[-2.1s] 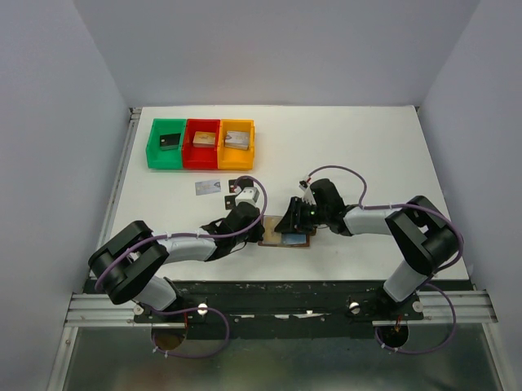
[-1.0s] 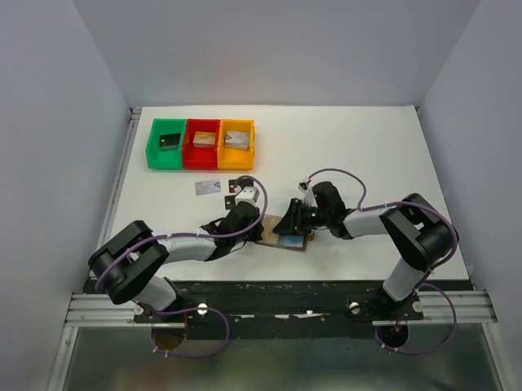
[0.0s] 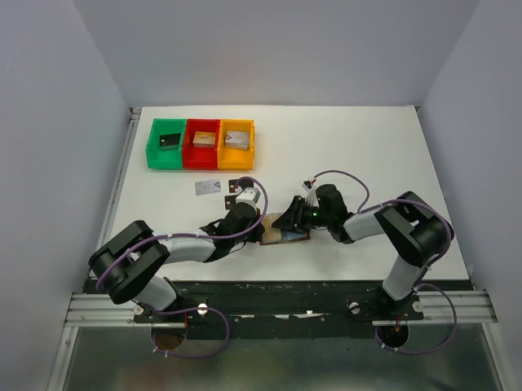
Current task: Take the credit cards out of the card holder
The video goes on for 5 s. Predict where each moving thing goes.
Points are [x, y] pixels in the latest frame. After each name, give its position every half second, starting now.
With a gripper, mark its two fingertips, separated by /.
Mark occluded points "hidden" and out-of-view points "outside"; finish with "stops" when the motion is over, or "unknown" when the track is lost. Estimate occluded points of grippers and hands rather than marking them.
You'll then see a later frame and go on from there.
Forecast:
gold credit card: [272, 228] [273, 228] [275, 231] [276, 231] [277, 231] [278, 230] [279, 231] [281, 230] [285, 228] [289, 227] [291, 226]
robot's right gripper: [272, 225]/[277, 228] [271, 228]/[274, 230] [273, 231]/[277, 232] [275, 231]/[279, 232] [273, 230]/[278, 232] [271, 229]/[275, 231] [274, 233]/[278, 234] [278, 232]/[281, 233] [281, 230]/[285, 231] [285, 229]/[288, 230] [289, 229]/[289, 230]

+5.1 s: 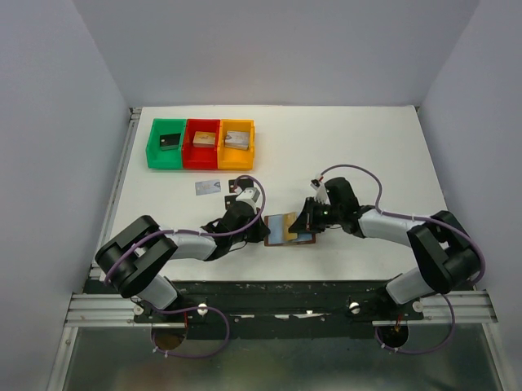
gold credit card: [291, 226] [294, 223] [295, 217] [290, 225] [281, 242] [279, 252] [280, 252] [273, 235] [265, 213] [263, 207] [279, 189]
robot's left gripper: [268, 230]/[268, 230] [266, 231]/[266, 231] [269, 203]/[284, 207] [252, 209]/[264, 216] [262, 215]/[267, 228] [270, 226]/[270, 237] [276, 244]/[276, 244] [265, 221]/[265, 221] [254, 204]/[254, 204] [254, 202]/[254, 202] [240, 194]/[246, 201]
robot's right gripper: [290, 230]/[290, 230] [299, 230]/[299, 230] [303, 217]/[303, 217] [290, 232]/[290, 232] [284, 245]/[284, 245] [283, 255]/[283, 255] [281, 256]/[281, 256] [288, 227]/[296, 215] [277, 221]/[283, 215] [272, 215]/[274, 213] [289, 195]/[289, 195]

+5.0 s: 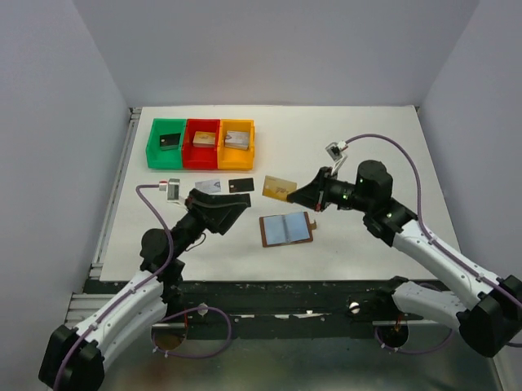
robot's left gripper: [241, 194]/[246, 202] [231, 205]/[244, 206] [235, 213]/[248, 213] [238, 214]/[251, 214] [238, 214]/[250, 214] [229, 218]/[245, 213] [235, 219]/[253, 212] [246, 224]/[261, 220] [254, 220]/[269, 220] [257, 228]/[273, 228] [258, 233]/[273, 233]
robot's right gripper: [288, 196]/[288, 196] [283, 185]/[283, 185] [284, 189]/[284, 189] [286, 190]/[287, 191] [289, 188]/[295, 190] [297, 199]/[311, 199] [308, 222]/[324, 221] [314, 225]/[315, 225] [313, 233]/[313, 233] stops

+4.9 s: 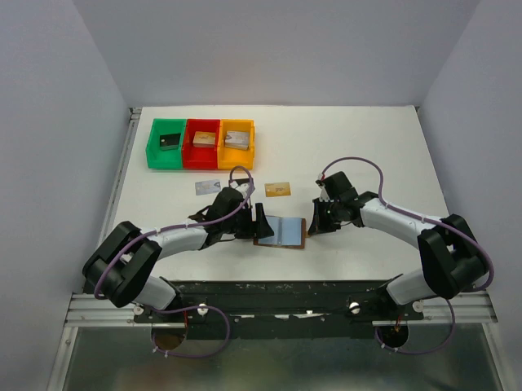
robot's left gripper: [258, 233]/[273, 233] [263, 232]/[278, 234] [269, 231]/[284, 234] [268, 231]/[283, 233] [255, 226]/[272, 228] [253, 215]/[261, 215] [263, 217]/[264, 217] [263, 225]/[263, 225] stops
robot's right gripper: [310, 232]/[310, 232] [309, 232]/[309, 232] [309, 232]/[309, 232] [308, 232]/[311, 232] [312, 216]/[321, 215] [291, 216]/[294, 216] [280, 222]/[283, 223] [279, 229]/[281, 231] stops

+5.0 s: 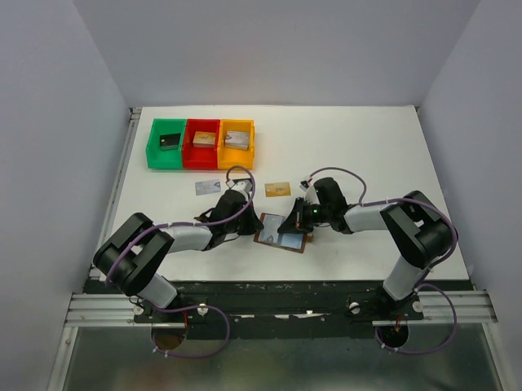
silver credit card: [271, 230] [271, 229] [271, 229] [271, 228] [272, 228] [273, 228] [276, 229] [281, 229] [282, 230] [284, 230] [288, 231]
robot's right gripper: [278, 230]/[278, 230] [275, 227]/[277, 229] [274, 228]/[277, 229] [274, 228]/[276, 230] [273, 228]/[274, 229] [275, 228]/[277, 229] [277, 228]/[278, 228] [279, 229]/[280, 229] [282, 229]/[282, 229] [284, 229]/[284, 229] [290, 231]/[290, 231]

